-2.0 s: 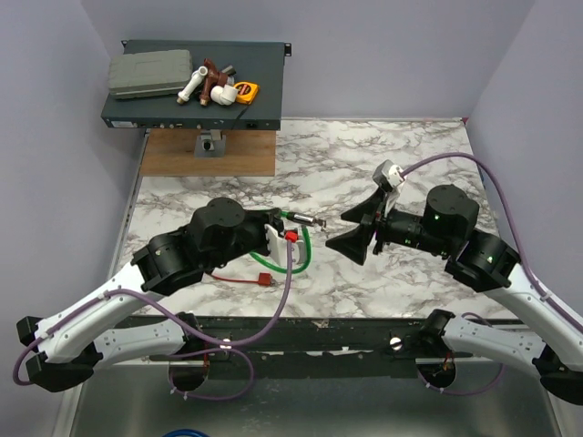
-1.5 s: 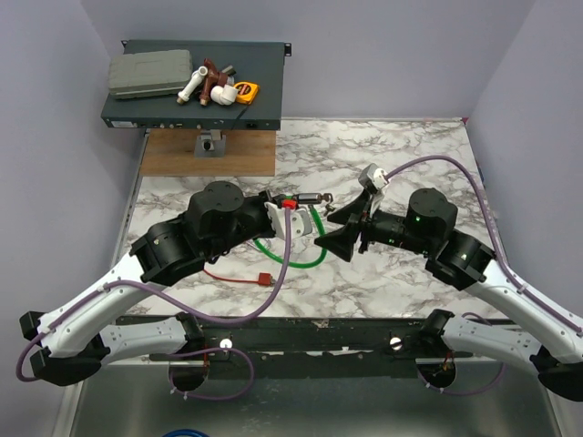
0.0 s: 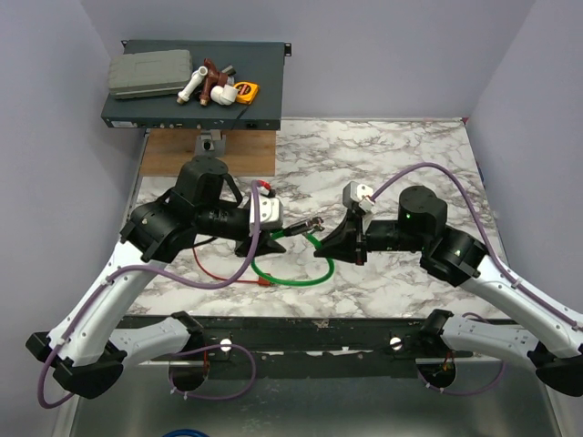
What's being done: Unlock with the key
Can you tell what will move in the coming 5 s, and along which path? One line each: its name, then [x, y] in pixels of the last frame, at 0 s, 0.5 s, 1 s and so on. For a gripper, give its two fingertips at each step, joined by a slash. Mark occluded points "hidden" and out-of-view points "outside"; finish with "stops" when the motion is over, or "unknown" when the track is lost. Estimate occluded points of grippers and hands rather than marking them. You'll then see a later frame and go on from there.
green cable lock: [292, 252] [279, 249] [250, 259] [247, 264] [244, 269] [241, 270] [239, 271] [233, 270] hidden hidden [254, 195]
cable lock keys on a ring: [318, 224] [312, 224] [295, 234] [292, 238] [290, 242] [288, 244] [285, 240] [281, 243] hidden hidden [310, 209]
robot's left gripper: [287, 236]/[287, 249] [276, 231]/[276, 234] [249, 248]/[250, 251] [244, 253]/[244, 257] [249, 253]/[250, 256] [248, 254]/[248, 257] [245, 254]/[245, 257] [242, 255]/[243, 258] [240, 240]/[240, 243] [240, 211]/[240, 215] [253, 192]/[253, 195]
robot's right gripper: [315, 248]/[315, 247] [313, 236]/[315, 223] [315, 225]/[316, 216] [298, 235]/[298, 226] [292, 237]/[292, 232] [288, 235]/[288, 235] [284, 233]/[284, 233] [279, 234]/[279, 234] [280, 235]/[280, 235] [278, 218]/[278, 218] [289, 211]/[289, 211]

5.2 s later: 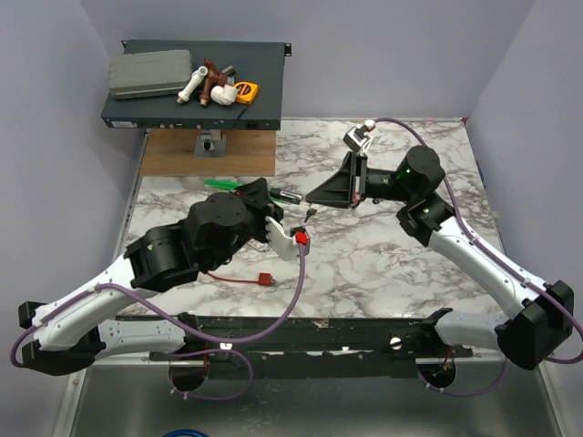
green cable lock: [254, 195] [288, 188] [304, 189] [320, 191] [321, 190] [312, 200] [313, 214] [320, 227] [319, 232] stops
cable lock keys on a ring: [310, 209] [345, 190] [349, 188] [361, 186] [365, 169] [352, 166] [344, 176] [342, 187] hidden hidden hidden
robot's left gripper: [268, 185]/[268, 187] [299, 175]/[299, 178] [300, 170]/[300, 173] [314, 172]/[315, 176] [320, 166]/[321, 170] [287, 168]/[288, 171] [321, 192]/[322, 195] [314, 194]/[315, 196] [306, 196]/[313, 207] [281, 190]/[297, 217] [221, 221]/[243, 248]
robot's right gripper: [305, 198]/[305, 198] [342, 168]/[338, 168] [355, 202]/[356, 180] [356, 205]/[355, 181] [358, 191]/[358, 191] [352, 203]/[352, 202] [360, 209]/[360, 209] [359, 220]/[359, 220] [357, 225]/[365, 227] [326, 216]/[353, 217] [314, 274]/[341, 270]

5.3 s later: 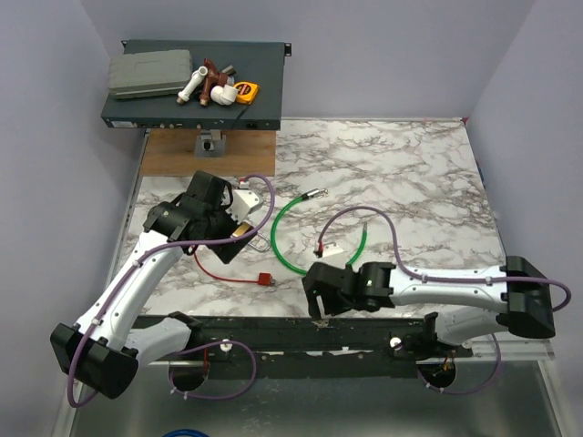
small silver padlock keys: [321, 323] hidden hidden hidden hidden hidden hidden [274, 263] [266, 258] [270, 259] [271, 264]
robot's left gripper: [214, 226]/[237, 252] [215, 222]/[238, 248] [215, 220]/[239, 246] [214, 219]/[238, 246] [214, 220]/[238, 246] [215, 222]/[238, 248] [236, 234]/[252, 265] [261, 247]/[263, 287] [269, 258]/[269, 265] [268, 261]/[268, 262] [269, 267]/[269, 268]
robot's right gripper: [311, 309]/[338, 301] [314, 315]/[335, 314] [315, 319]/[330, 319] [318, 323]/[329, 322] [323, 322]/[323, 322] [316, 308]/[316, 308] [297, 282]/[297, 282] [275, 255]/[275, 255] [267, 250]/[267, 250] [278, 252]/[278, 252] [286, 254]/[299, 246]

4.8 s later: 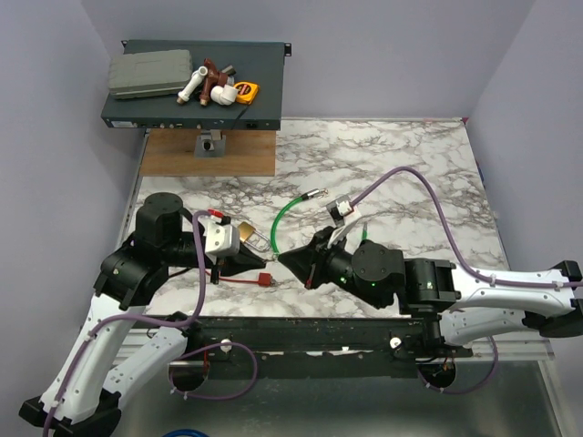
small silver padlock keys: [272, 259] [274, 262] [274, 264] [271, 268] [270, 272] [275, 276] stops
robot's left gripper: [267, 264]/[267, 265] [271, 264]/[271, 265] [269, 270]/[269, 271] [269, 274]/[269, 275] [268, 277]/[268, 278] [263, 265]/[261, 289] [267, 269]/[266, 277] [266, 275]/[266, 276] [266, 285]/[266, 286] [265, 281]/[264, 288] [256, 272]/[254, 299]
robot's right gripper: [281, 253]/[281, 253] [293, 257]/[309, 238] [264, 277]/[275, 257] [271, 272]/[273, 266] [270, 271]/[270, 271] [282, 272]/[282, 272] [279, 273]/[279, 273] [278, 274]/[278, 274] [272, 274]/[272, 274] [269, 274]/[269, 274] [279, 269]/[279, 269]

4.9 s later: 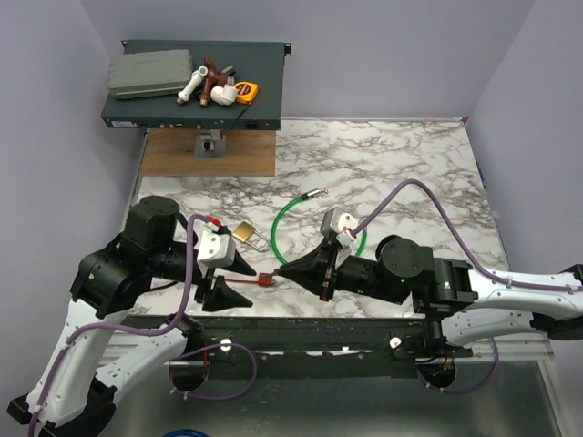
small silver padlock keys: [275, 273] [272, 275] [270, 275] [269, 272] [267, 269] [266, 268] [265, 269] [265, 269] [265, 272] [269, 269] [259, 271]
robot's left gripper: [257, 275]/[254, 302] [260, 261]/[259, 282] [261, 267]/[260, 281] [261, 274]/[261, 280] [262, 271]/[262, 272] [259, 262]/[260, 271] [259, 267]/[259, 268] [260, 269]/[260, 270] [261, 264]/[261, 274] [260, 268]/[260, 269] [259, 261]/[259, 262]
robot's right gripper: [279, 269]/[279, 269] [274, 271]/[274, 271] [273, 271]/[273, 271] [272, 269]/[272, 269] [272, 266]/[272, 266] [271, 268]/[271, 268] [271, 270]/[271, 270] [271, 270]/[271, 270] [270, 271]/[270, 271] [269, 275]/[273, 266] [283, 268]/[292, 241]

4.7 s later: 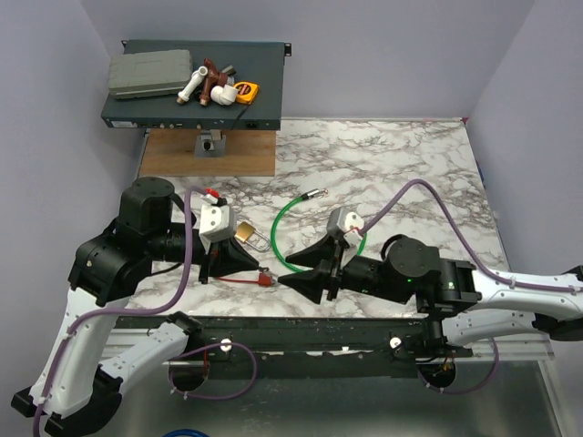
small silver padlock keys: [264, 269] [256, 272] [254, 282] [253, 284] [254, 284] [255, 285] [266, 279] [282, 271] [295, 269] [303, 268] [303, 266]
robot's left gripper: [260, 264]/[260, 265] [258, 262]/[258, 263] [254, 269]/[254, 270] [254, 272]/[254, 273] [254, 271]/[254, 272] [255, 270]/[254, 271] [255, 241]/[254, 285] [247, 221]/[254, 259] [240, 207]/[250, 233] [238, 211]/[241, 240] [248, 212]/[243, 240]
robot's right gripper: [278, 276]/[285, 258] [272, 279]/[281, 253] [267, 272]/[272, 246] [255, 281]/[255, 265] [248, 280]/[248, 279] [249, 279]/[249, 278] [261, 264]/[261, 264] [282, 268]/[282, 268] [300, 269]/[300, 269] [300, 267]/[300, 267] [302, 263]/[302, 263]

